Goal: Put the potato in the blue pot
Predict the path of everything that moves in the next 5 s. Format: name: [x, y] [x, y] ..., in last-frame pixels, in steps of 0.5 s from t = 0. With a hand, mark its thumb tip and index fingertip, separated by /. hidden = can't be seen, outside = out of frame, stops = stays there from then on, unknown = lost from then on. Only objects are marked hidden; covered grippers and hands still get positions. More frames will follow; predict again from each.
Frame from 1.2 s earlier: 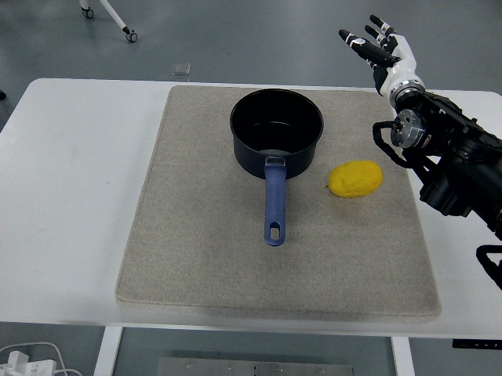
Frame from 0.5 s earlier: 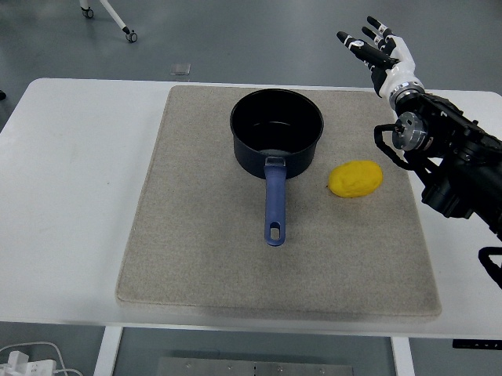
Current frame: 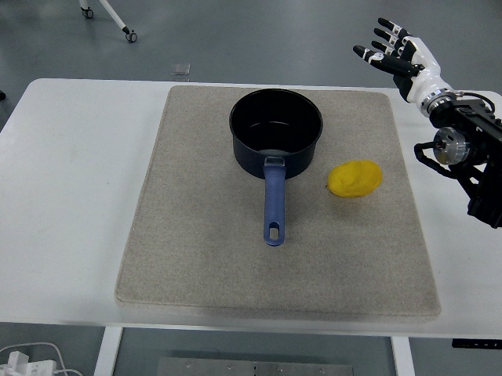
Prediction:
yellow potato: [355, 179] [355, 179] [355, 179] [355, 179] [355, 179] [355, 179] [355, 179] [356, 182] [359, 182] [356, 151] [340, 114]
white and black robot hand: [355, 49]/[379, 20] [381, 95]/[387, 46] [373, 163]/[364, 104] [350, 189]/[336, 129] [340, 192]/[329, 135] [341, 199]/[330, 144] [344, 201]/[332, 152] [348, 199]/[337, 165] [350, 198]/[341, 166] [347, 167]/[340, 134] [330, 130]/[323, 95]

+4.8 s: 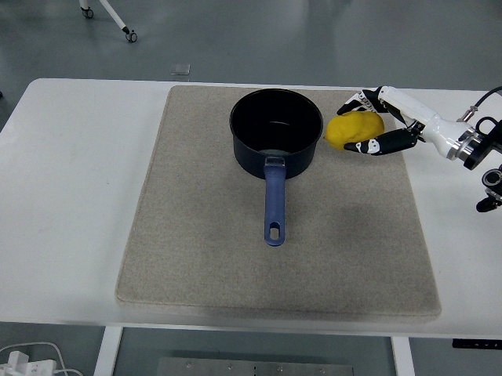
yellow potato: [355, 131] [322, 92] [274, 98] [253, 107] [255, 112] [262, 120] [266, 119] [266, 122] [271, 132] stops
white and black robot hand: [344, 146]/[338, 113] [311, 108]/[304, 72] [264, 114]/[256, 79] [242, 121]/[235, 89] [244, 127]/[237, 94] [252, 134]/[246, 99] [257, 131]/[252, 93] [264, 117]/[267, 60] [272, 98]/[282, 46] [324, 60]/[347, 45] [333, 52]/[356, 42]

